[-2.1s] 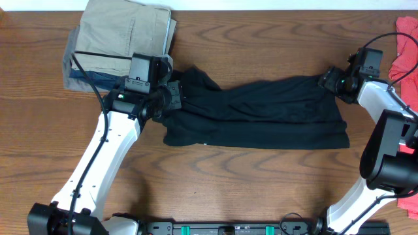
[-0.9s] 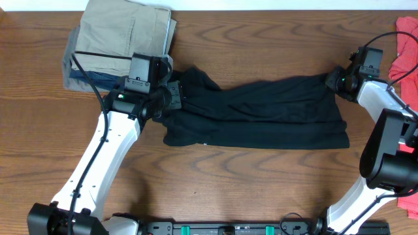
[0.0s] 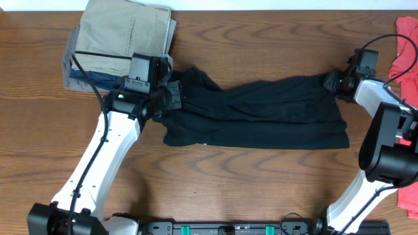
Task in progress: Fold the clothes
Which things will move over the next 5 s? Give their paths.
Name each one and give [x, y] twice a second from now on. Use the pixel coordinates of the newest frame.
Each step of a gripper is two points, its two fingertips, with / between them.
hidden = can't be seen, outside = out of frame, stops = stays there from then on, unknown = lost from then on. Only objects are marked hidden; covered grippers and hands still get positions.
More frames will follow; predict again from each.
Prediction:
black garment: [253, 114] [253, 114] [251, 117] [248, 118] [245, 120] [244, 120] [246, 117] [250, 108] [244, 116] stops
robot's left gripper: [178, 92]/[178, 92] [178, 92]/[178, 92] [171, 95]/[172, 95] [158, 119]/[159, 119] [162, 130]/[163, 130] [165, 119]/[165, 119] [153, 89]/[153, 89] [158, 69]/[158, 69] [155, 103]/[156, 103] [155, 117]/[155, 117] [148, 134]/[163, 130]
robot's right gripper: [329, 84]/[331, 85] [335, 81]/[335, 81] [359, 79]/[359, 79] [357, 103]/[357, 103] [353, 120]/[353, 120] [349, 116]/[349, 116] [363, 97]/[363, 97] [361, 69]/[361, 69] [354, 95]/[354, 95] [350, 113]/[350, 113] [338, 118]/[353, 130]

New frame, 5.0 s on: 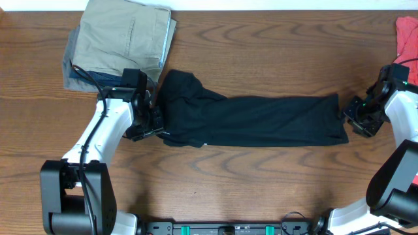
black garment: [243, 117] [243, 117] [243, 118] [242, 121] [242, 125] [240, 125] [240, 125] [232, 124] stops
robot's left gripper: [148, 134]/[163, 130] [160, 110]/[160, 110] [175, 118]/[176, 118] [160, 135]/[161, 134] [151, 143]/[152, 143] [157, 105]/[158, 104] [176, 116]/[177, 115] [164, 115]/[164, 115] [142, 121]/[143, 121] [121, 120]/[151, 107] [122, 122]/[152, 110]
robot's right gripper: [338, 118]/[353, 130] [347, 102]/[347, 102] [319, 116]/[319, 116] [318, 132]/[318, 132] [322, 139]/[322, 139] [340, 120]/[340, 120] [318, 123]/[318, 123] [317, 130]/[317, 130] [325, 136]/[325, 136] [337, 110]/[359, 124] [315, 111]/[338, 123]

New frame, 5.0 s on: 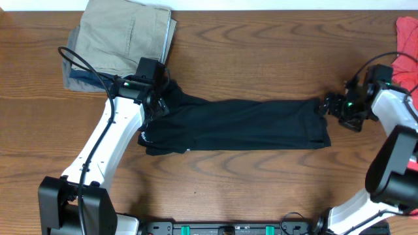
black garment: [230, 123] [229, 123] [239, 124] [256, 124] [245, 123] [236, 122] [233, 123] stops
robot's right gripper: [315, 111]/[338, 123] [310, 126]/[310, 126] [332, 129]/[332, 129] [353, 120]/[353, 120] [308, 107]/[308, 107] [274, 115]/[274, 115] [253, 113]/[264, 116] [266, 104]/[279, 107] [281, 132]/[281, 132] [276, 143]/[276, 143] [266, 120]/[271, 121]

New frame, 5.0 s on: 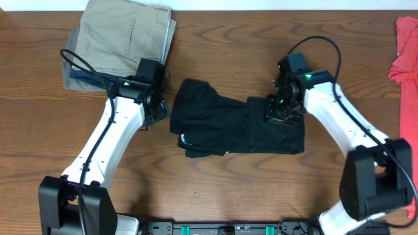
black garment: [232, 123] [224, 123] [224, 123] [224, 123] [224, 123] [224, 123] [224, 123] [224, 123] [227, 124] [235, 127] [240, 129]
robot's left gripper: [126, 124]/[156, 112] [126, 124]/[156, 112] [126, 124]/[156, 112] [126, 124]/[156, 112] [127, 125]/[157, 113] [138, 113]/[167, 105] [149, 105]/[173, 99] [162, 106]/[182, 101] [169, 119]/[188, 111] [185, 133]/[197, 129] [185, 140]/[185, 139]
robot's right gripper: [266, 120]/[271, 121] [238, 137]/[241, 137] [264, 116]/[270, 117] [262, 116]/[262, 116] [269, 110]/[276, 112] [295, 98]/[326, 108] [306, 100]/[339, 109] stops

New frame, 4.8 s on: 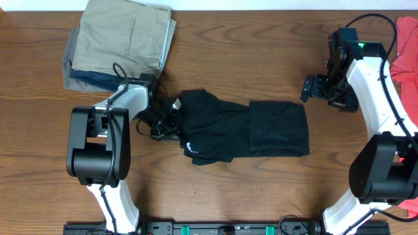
black garment: [240, 129] [240, 129] [240, 129] [234, 131] [228, 134] [215, 136] [211, 130] [229, 127] [241, 129] [232, 127] [226, 124]
robot's left gripper: [185, 139]/[186, 139] [176, 139]/[195, 132] [176, 124]/[198, 118] [191, 122]/[212, 119] [199, 126]/[199, 125] [161, 133]/[162, 133] [170, 114]/[170, 114] [224, 111]/[225, 111] [253, 123]/[254, 123] [201, 109]/[202, 109] [179, 100]/[180, 100]

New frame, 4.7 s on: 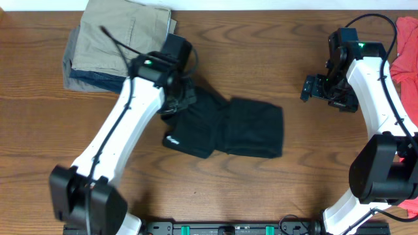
black garment: [223, 125] [228, 123] [234, 121] [239, 119] stops
robot's left gripper: [182, 103]/[182, 102] [195, 100]/[196, 100] [242, 111]/[242, 111] [255, 119]/[264, 119] [238, 122]/[257, 124] [226, 129]/[248, 132] [229, 135]/[250, 131] [239, 134]/[259, 122] [246, 142]/[266, 129] [243, 140]/[261, 127] [247, 137]/[255, 132]

